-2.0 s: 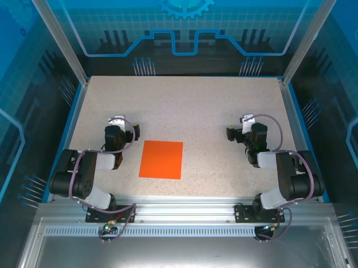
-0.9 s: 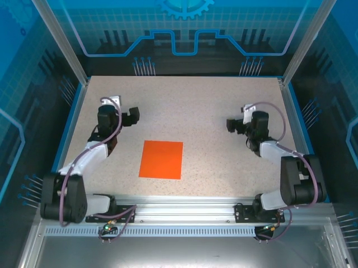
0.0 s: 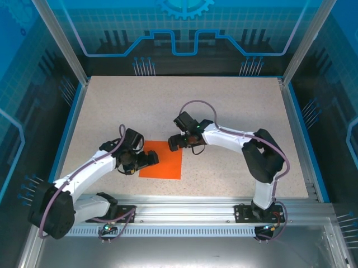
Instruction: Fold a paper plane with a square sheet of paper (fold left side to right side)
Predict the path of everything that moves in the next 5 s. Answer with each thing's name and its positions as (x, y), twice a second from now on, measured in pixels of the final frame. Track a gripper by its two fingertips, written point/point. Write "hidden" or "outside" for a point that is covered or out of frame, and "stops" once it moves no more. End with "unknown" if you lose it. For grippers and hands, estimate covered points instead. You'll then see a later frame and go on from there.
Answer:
orange paper sheet: (161, 160) (161, 160) (161, 160) (160, 160) (164, 155) (185, 135) (195, 132) (195, 134) (194, 140) (191, 149) (189, 150)
robot's left gripper: (137, 169)/(155, 163) (143, 169)/(160, 163) (145, 171)/(161, 165) (145, 170)/(161, 164) (143, 159)/(160, 153) (148, 140)/(163, 139) (164, 118)/(176, 127) (178, 124)/(181, 130) (179, 132)/(179, 133) (176, 148)/(176, 148) (174, 145)/(175, 145)
robot's right gripper: (174, 146)/(191, 142) (170, 147)/(187, 143) (166, 152)/(182, 147) (166, 156)/(173, 154) (169, 154)/(171, 153) (191, 133)/(193, 132) (206, 131)/(207, 129) (206, 136)/(207, 134) (211, 130)/(219, 124) (214, 134)/(223, 135) (203, 145)/(208, 146)

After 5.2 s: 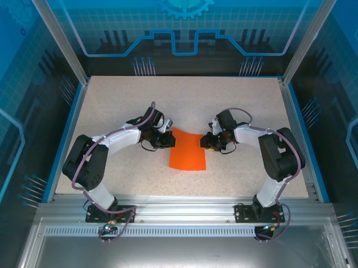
orange paper sheet: (188, 151) (190, 151) (192, 151) (194, 150) stops
robot's left gripper: (174, 146)/(175, 146) (177, 144)/(183, 142) (183, 147)/(191, 143) (186, 144)/(192, 141) (187, 145)/(193, 143) (181, 144)/(189, 142) (182, 149)/(190, 147) (184, 152)/(192, 151) stops
robot's right gripper: (201, 146)/(206, 148) (201, 147)/(205, 149) (200, 147)/(205, 148) (199, 138)/(204, 141) (192, 138)/(195, 140) (197, 140)/(197, 140) (202, 143)/(203, 143) (205, 141)/(210, 143) (211, 144)/(217, 145) stops

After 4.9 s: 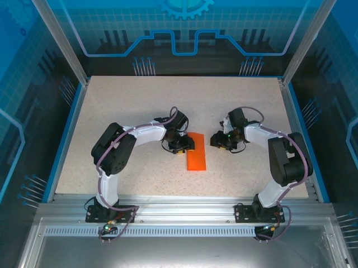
robot's left gripper: (184, 152)/(192, 150) (184, 152)/(192, 151) (184, 152)/(192, 151) (184, 152)/(192, 151) (184, 152)/(192, 151) (184, 152)/(192, 151) (181, 149)/(191, 147) (194, 147)/(199, 146) (190, 154)/(195, 153) (188, 155)/(194, 154) (182, 150)/(188, 148)
robot's right gripper: (211, 145)/(217, 147) (211, 145)/(217, 147) (210, 145)/(216, 147) (210, 144)/(216, 146) (204, 149)/(206, 150) (203, 153)/(205, 153) stops

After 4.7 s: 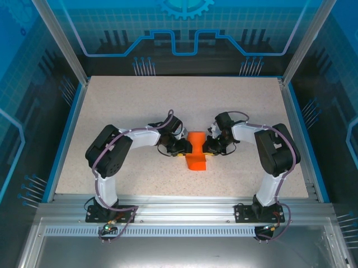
robot's left gripper: (185, 154)/(191, 153) (191, 143)/(196, 142) (192, 148)/(197, 147) (187, 145)/(192, 143) (179, 141)/(185, 139) (189, 145)/(194, 144) (187, 147)/(193, 146) (188, 147)/(193, 147) (188, 147)/(193, 147) (187, 144)/(193, 144) (189, 154)/(194, 153)

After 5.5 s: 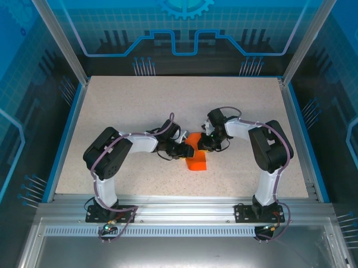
robot's left gripper: (189, 157)/(194, 157) (188, 161)/(193, 161) (191, 166)/(196, 167) (193, 171)/(199, 172) (195, 173)/(201, 175) (195, 176)/(201, 178) (192, 161)/(197, 162) (191, 163)/(197, 163) (191, 163)/(197, 163) (191, 162)/(198, 163) (193, 154)/(199, 154)
robot's right gripper: (199, 151)/(200, 151) (199, 151)/(200, 151) (199, 151)/(200, 151) (199, 151)/(200, 151) (199, 151)/(200, 151) (199, 151)/(200, 151) (198, 151)/(200, 151) (197, 148)/(201, 149) (206, 166)/(207, 166) stops

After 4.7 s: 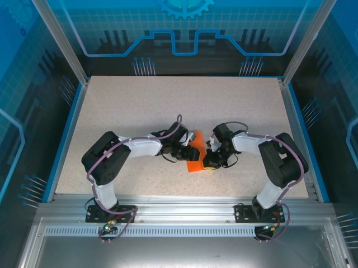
robot's left gripper: (192, 158)/(198, 159) (190, 154)/(196, 154) (188, 145)/(195, 145) (187, 139)/(194, 139) (181, 135)/(189, 133) (179, 135)/(187, 135) (189, 150)/(197, 150) (187, 139)/(195, 137) (179, 129)/(187, 128) (178, 145)/(187, 145) (180, 149)/(189, 150)
robot's right gripper: (204, 168)/(205, 168) (205, 168)/(206, 168) (205, 168)/(206, 168) (205, 168)/(206, 168) (205, 168)/(206, 168) (205, 168)/(206, 168) (205, 168)/(206, 168) (205, 168)/(206, 168) (204, 164)/(208, 164) (206, 151)/(213, 152) (203, 153)/(210, 155)

